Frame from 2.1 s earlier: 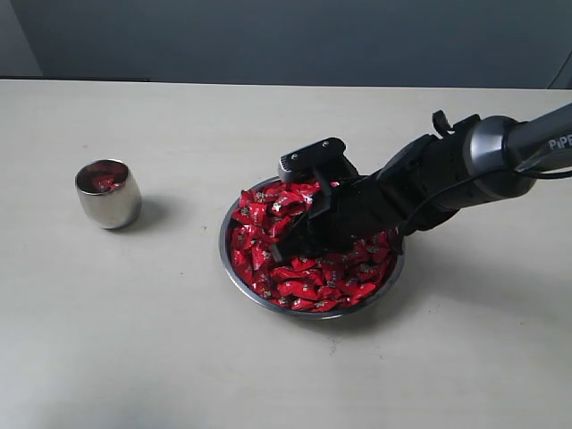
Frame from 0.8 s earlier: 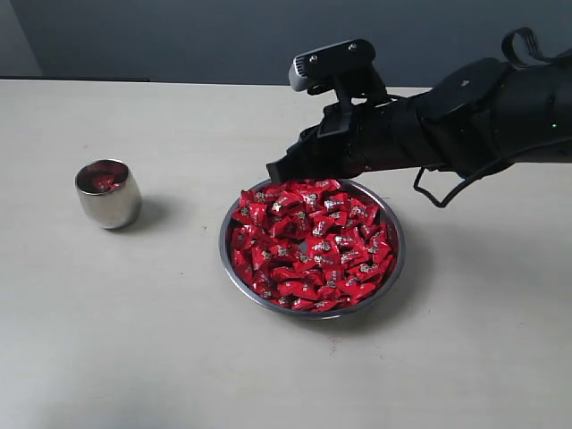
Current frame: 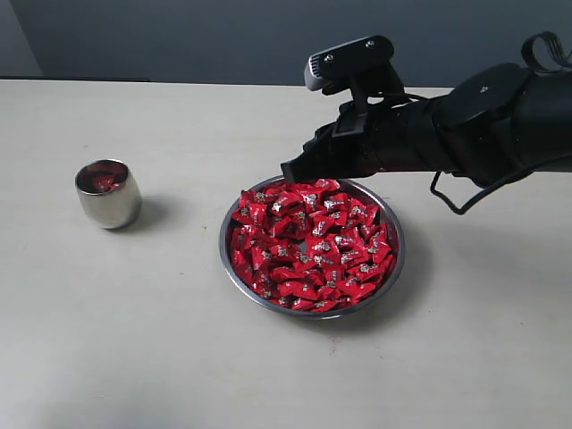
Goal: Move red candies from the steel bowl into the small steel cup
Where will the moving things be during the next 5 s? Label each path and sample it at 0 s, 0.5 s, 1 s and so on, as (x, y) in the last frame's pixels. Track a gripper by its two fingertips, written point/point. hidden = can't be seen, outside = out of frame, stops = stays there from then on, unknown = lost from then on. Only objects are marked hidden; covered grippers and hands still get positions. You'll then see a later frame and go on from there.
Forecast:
red wrapped candy: (311, 181) (249, 151) (189, 132) (149, 136) (115, 159) (103, 161) (103, 177) hidden hidden hidden hidden
robot's right gripper: (305, 152)/(317, 146) (246, 137)/(257, 132) (165, 118)/(175, 113) (123, 121)/(132, 116) (90, 145)/(98, 139) (79, 140)/(88, 133) (84, 155)/(93, 148) (89, 166)/(97, 159) (99, 173)/(106, 165) (90, 165)/(98, 157) (90, 165)/(97, 157)

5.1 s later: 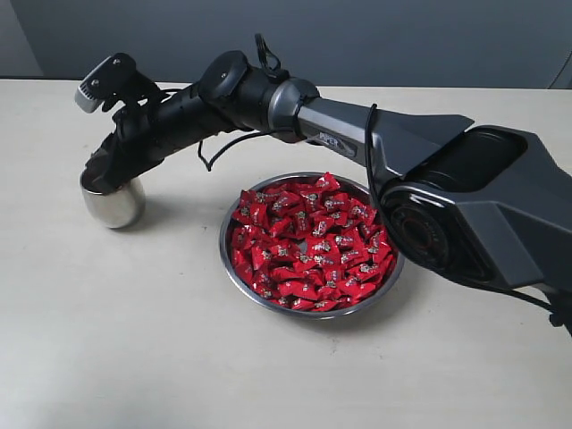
robot's right gripper: (90, 167)/(97, 158) (85, 171)/(103, 151) (83, 132)/(103, 112) (158, 116)/(158, 116) (208, 110)/(208, 110) (300, 136)/(300, 136) (339, 171)/(339, 171) (297, 186)/(297, 186) (267, 186)/(267, 186) (249, 198)/(252, 196) (250, 203)/(267, 192)

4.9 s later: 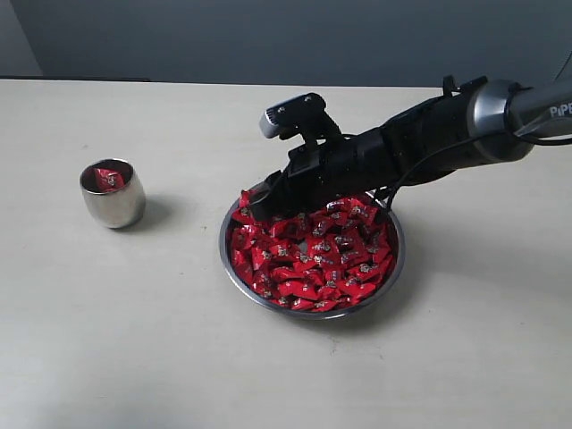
robot's right gripper: (251, 205)/(269, 194) (239, 202)/(256, 191) (237, 207)/(254, 196) (237, 216)/(255, 206) (238, 222)/(255, 212) (244, 219)/(253, 213) (244, 219)/(253, 213) (245, 196)/(254, 191) (254, 160)/(265, 154) (280, 166)/(291, 161) (183, 133)/(193, 128)

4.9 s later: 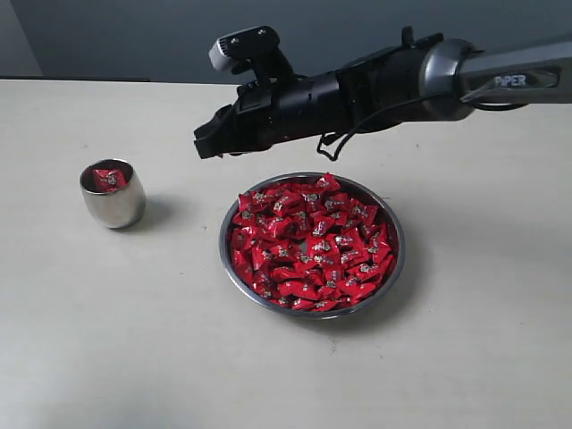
robot's right gripper: (200, 139)/(210, 135) (131, 121)/(141, 116) (83, 148)/(92, 142) (77, 164)/(87, 158) (78, 165)/(88, 158) (77, 162)/(86, 155) (73, 166)/(89, 156) (68, 168)/(94, 153) (111, 120)/(111, 120) (270, 125)/(270, 125) (336, 168)/(336, 168)

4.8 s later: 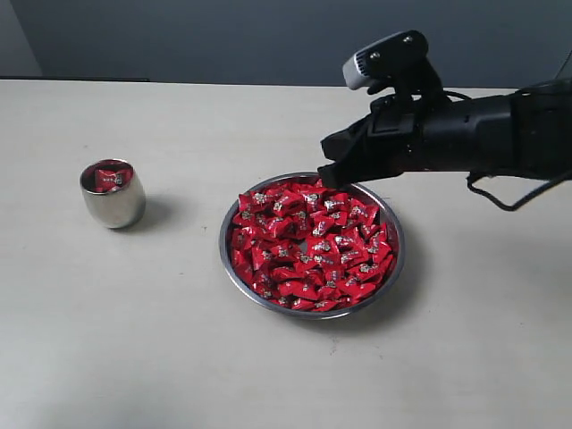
robot's right gripper: (321, 147)/(321, 147) (345, 183)/(345, 183) (453, 54)/(453, 54) (567, 72)/(567, 72) outside (505, 66)/(505, 66) (462, 60)/(462, 60) (434, 51)/(434, 51) (464, 36)/(464, 36) (528, 0)/(528, 0) (443, 119)/(443, 119)

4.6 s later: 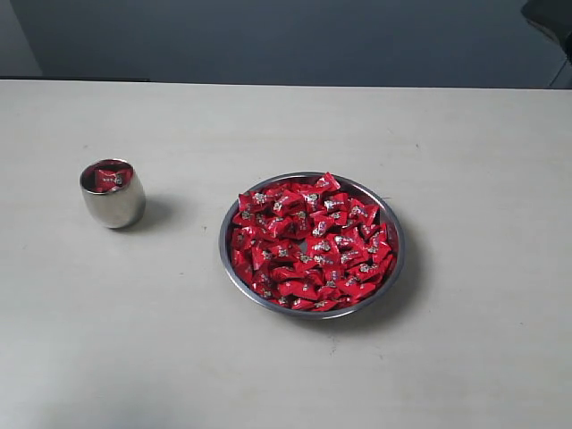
robot's right gripper: outside (434, 117)/(434, 117) (379, 174)/(380, 174) (340, 182)/(367, 173) (321, 201)/(346, 195) (330, 205)/(354, 197) (332, 200)/(355, 190) (342, 214)/(364, 202) (343, 227)/(364, 215) (341, 227)/(362, 215) (349, 225)/(358, 220)

